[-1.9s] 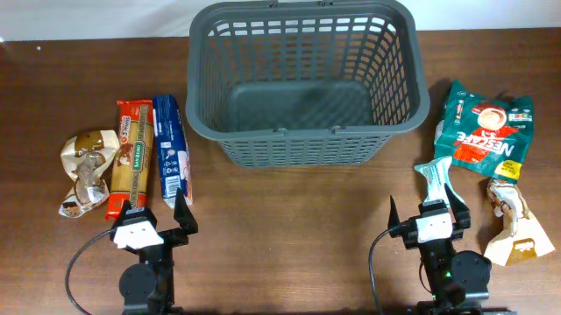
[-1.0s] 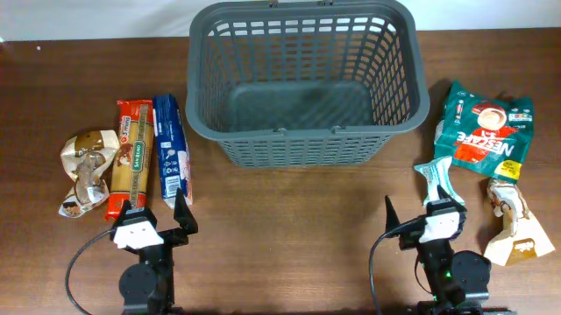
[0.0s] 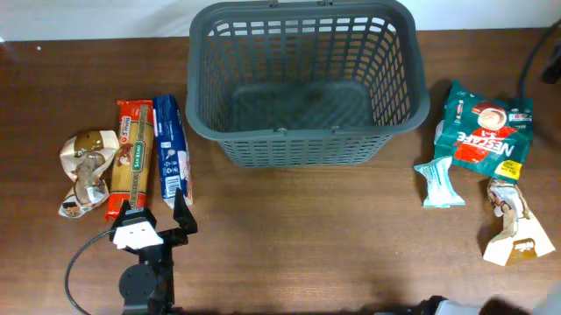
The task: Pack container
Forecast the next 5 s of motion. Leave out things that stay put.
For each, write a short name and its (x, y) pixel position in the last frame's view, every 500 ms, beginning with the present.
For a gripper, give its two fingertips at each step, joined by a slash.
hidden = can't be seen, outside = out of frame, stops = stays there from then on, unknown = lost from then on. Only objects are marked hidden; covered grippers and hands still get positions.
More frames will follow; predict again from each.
green Nescafe bag: (484, 132) (484, 132) (484, 132) (482, 131) (481, 130) (483, 124) (484, 118) (462, 72) (337, 58) (305, 103) (303, 105)
robot's right gripper: (559, 47)/outside (518, 85)/(559, 108) (462, 104)/(502, 117) (439, 117)/(479, 124) (435, 117)/(475, 123) (446, 117)/(463, 119) (469, 104)/(471, 104) (481, 17)/(483, 17) (332, 50)/(333, 49) (290, 102)/(305, 90) (468, 24)/(526, 15)

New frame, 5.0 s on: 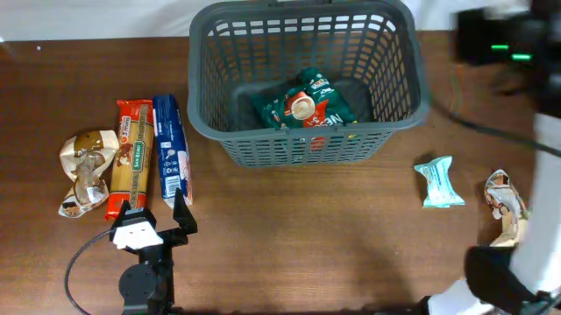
beige and brown pouch: (516, 222) (516, 222) (516, 222) (516, 222) (509, 220) (503, 190) (404, 101) (326, 49) (313, 74) (300, 99) (300, 99)
robot's right gripper: (468, 24)/(526, 15) (526, 141)/outside (492, 207)/(534, 217) (500, 216)/(534, 231) (499, 219)/(524, 231) (500, 209)/(500, 209) (520, 32)/(520, 32) (315, 67)/(315, 67) (320, 74)/(341, 55) (509, 105)/(553, 108) (434, 169)/(464, 173)

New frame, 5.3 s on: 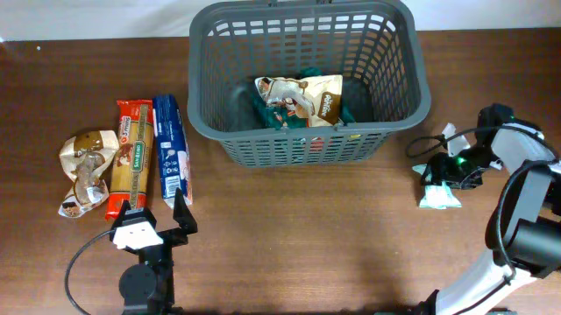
small light teal packet: (437, 185) (385, 126) (334, 66) (305, 67) (298, 78) stops
robot's left gripper: (132, 201)/(176, 190) (132, 201)/(176, 190) (132, 201)/(176, 190) (132, 201)/(176, 190) (132, 201)/(176, 190) (132, 201)/(176, 190) (131, 201)/(176, 190) (117, 194)/(165, 178) (110, 136)/(161, 124) (141, 157)/(182, 146) (171, 172)/(190, 168)
robot's right gripper: (423, 182)/(440, 184) (465, 120)/(466, 120) (351, 15)/(353, 14) (306, 77)/(322, 64) (398, 5)/outside outside outside stops

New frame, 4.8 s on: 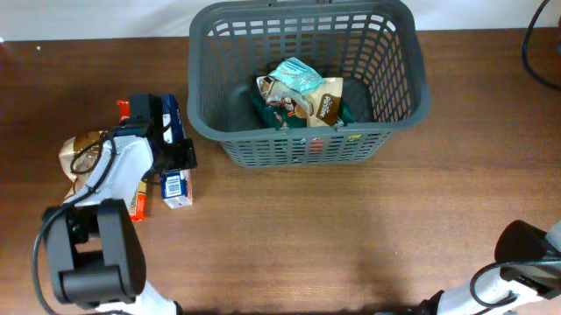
long blue tissue pack: (173, 151) (173, 151) (130, 45) (291, 32) (297, 92) (294, 99) (289, 113) (283, 122) stops
red spaghetti packet: (131, 159) (131, 159) (131, 159) hidden (131, 159) (131, 159) (131, 159) (133, 151) (142, 111) (150, 70) (295, 45)
robot's left gripper: (160, 167)/(192, 160) (176, 171)/(183, 170) (113, 22)/(126, 24) (281, 46)/(285, 57) (264, 68)/(276, 96) (108, 30)/(155, 62) (105, 176)/(138, 176) (118, 174)/(145, 174) (131, 169)/(133, 169) (142, 77)/(144, 78) (246, 43)/(246, 46)

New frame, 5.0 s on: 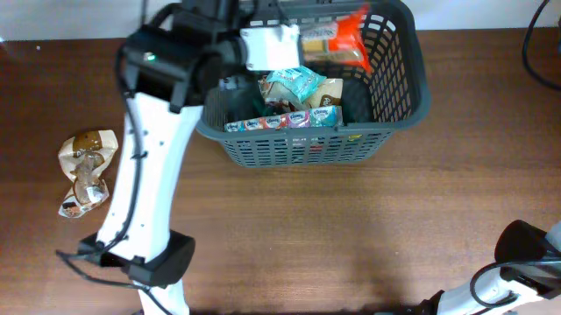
red spaghetti packet: (295, 45) (303, 87) (292, 94) (282, 100) stops
crumpled beige and brown pouch: (87, 171) (87, 171) (87, 171) (88, 172) (92, 172) (97, 173) (143, 139) (252, 54) (292, 58) (275, 67) (266, 69)
robot's left gripper: (246, 43)/(246, 46) (281, 80)/(283, 89) (218, 23)/(247, 70) (52, 138)/(97, 144) (74, 189)/(108, 184) (89, 186)/(113, 182) (88, 148)/(90, 147) (212, 21)/(215, 25) (290, 64)/(291, 69) (257, 42)/(281, 80) (17, 17)/(104, 42)

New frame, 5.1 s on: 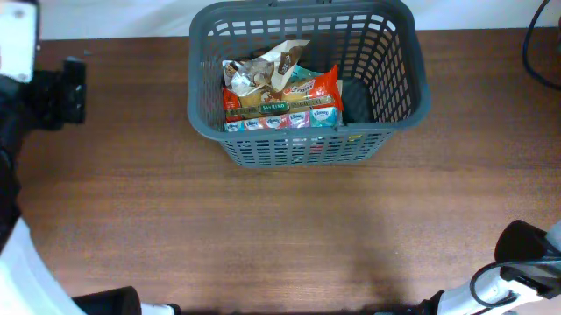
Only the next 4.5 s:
robot's left gripper: outside/(75, 60) outside/(77, 84) outside/(77, 84) outside/(77, 84) outside/(77, 84) outside/(77, 84) outside/(77, 84) outside/(77, 84) outside/(75, 83) (117, 164)/(168, 155)
robot's right gripper: outside outside outside (490, 4)/outside (445, 112)/(513, 97) (396, 191)/(446, 178) (390, 197)/(438, 182) (385, 206)/(430, 192) stops

